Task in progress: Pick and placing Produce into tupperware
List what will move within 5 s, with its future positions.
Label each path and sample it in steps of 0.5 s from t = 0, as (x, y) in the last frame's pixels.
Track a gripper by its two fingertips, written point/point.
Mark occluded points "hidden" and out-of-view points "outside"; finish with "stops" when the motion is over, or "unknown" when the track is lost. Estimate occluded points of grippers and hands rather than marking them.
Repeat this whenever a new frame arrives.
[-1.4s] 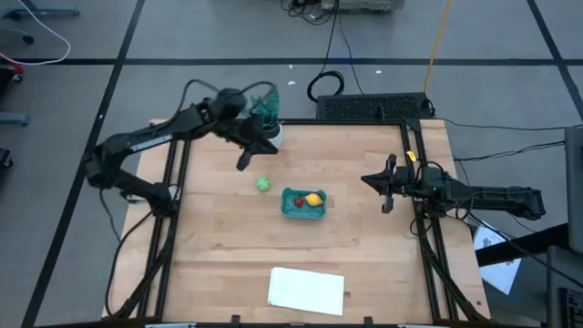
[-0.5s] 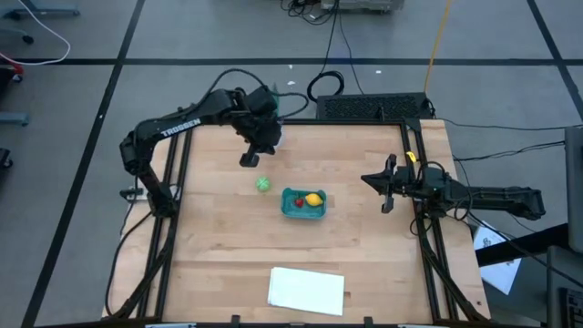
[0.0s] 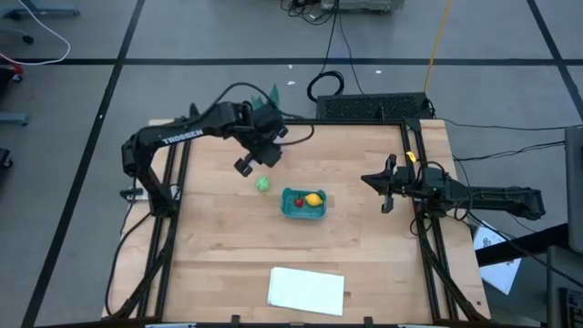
robot's left gripper: (274, 158)/(273, 159) (266, 158)/(264, 160) (264, 153)/(263, 154) (266, 158)/(262, 164) (269, 159)/(259, 174) (266, 169)/(257, 184) (267, 176)/(258, 191) (271, 176)/(261, 190) (270, 175)/(261, 189) (269, 177)/(260, 191) (266, 180)/(257, 193)

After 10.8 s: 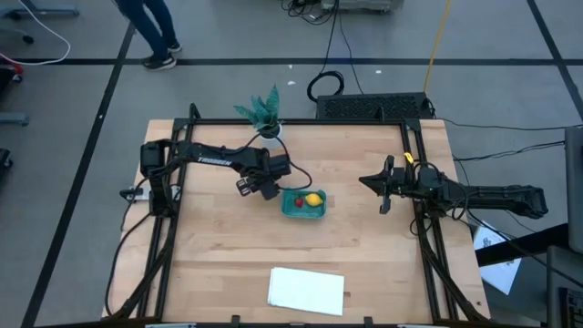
green toy cabbage: hidden hidden hidden hidden hidden (235, 159) (223, 163) (228, 167) (236, 167) (244, 167) (259, 166)
robot's left gripper: (273, 178)/(262, 184) (274, 178)/(264, 185) (271, 163)/(264, 175) (266, 157)/(262, 171) (255, 151)/(251, 166) (239, 153)/(236, 168) (221, 154)/(218, 168) (229, 158)/(227, 171) (237, 161)/(235, 174) (244, 158)/(243, 171) (261, 158)/(259, 171)

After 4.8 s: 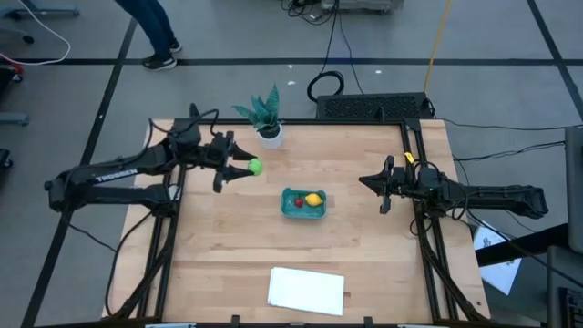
green toy cabbage: (255, 167) (266, 164) (274, 167) (281, 175) (287, 185) (290, 193) (291, 200) (291, 205) stops
yellow toy lemon: (313, 200) (313, 200) (313, 200) (313, 200) (313, 200) (313, 200) (313, 200) (313, 200) (312, 200) (305, 201) (301, 202)
robot's left gripper: (256, 159)/(253, 171) (267, 156)/(265, 169) (276, 159)/(274, 171) (282, 169)/(280, 180) (290, 179)/(288, 190) (293, 187)/(291, 198) (294, 195)/(292, 205) (294, 200)/(291, 210) (293, 202)/(291, 212) (292, 201)/(288, 212) (291, 205)/(287, 215)

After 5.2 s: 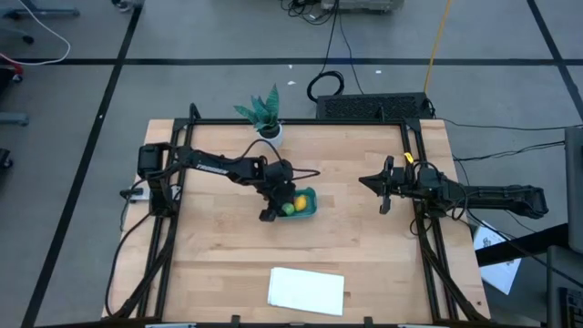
robot's left gripper: (291, 205)/(287, 215) (291, 204)/(286, 216) (293, 206)/(286, 219) (292, 206)/(284, 220) (296, 206)/(287, 220) (295, 197)/(287, 212) (278, 209)/(278, 209) (270, 212)/(270, 212) (269, 192)/(269, 192) (254, 191)/(254, 191) (258, 209)/(258, 209)

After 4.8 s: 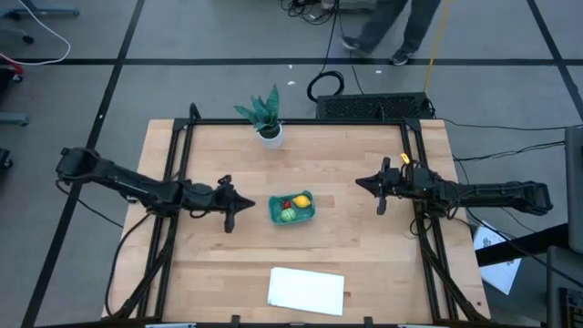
robot's left gripper: (255, 203)/(255, 203) (262, 211)/(262, 211) (265, 212)/(265, 212) (265, 212)/(265, 212) (265, 211)/(265, 211) (266, 210)/(266, 210) (272, 212)/(272, 212) (274, 213)/(274, 213) (274, 211)/(274, 211) (274, 204)/(274, 204) (275, 206)/(275, 206)
robot's right gripper: (356, 181)/(356, 181) (354, 182)/(354, 182) (350, 184)/(350, 184) (339, 186)/(339, 186) (327, 189)/(327, 189) (322, 191)/(322, 191) (320, 195)/(320, 195) (321, 195)/(321, 195) (309, 200)/(309, 200) (310, 208)/(310, 208) (310, 207)/(310, 207)

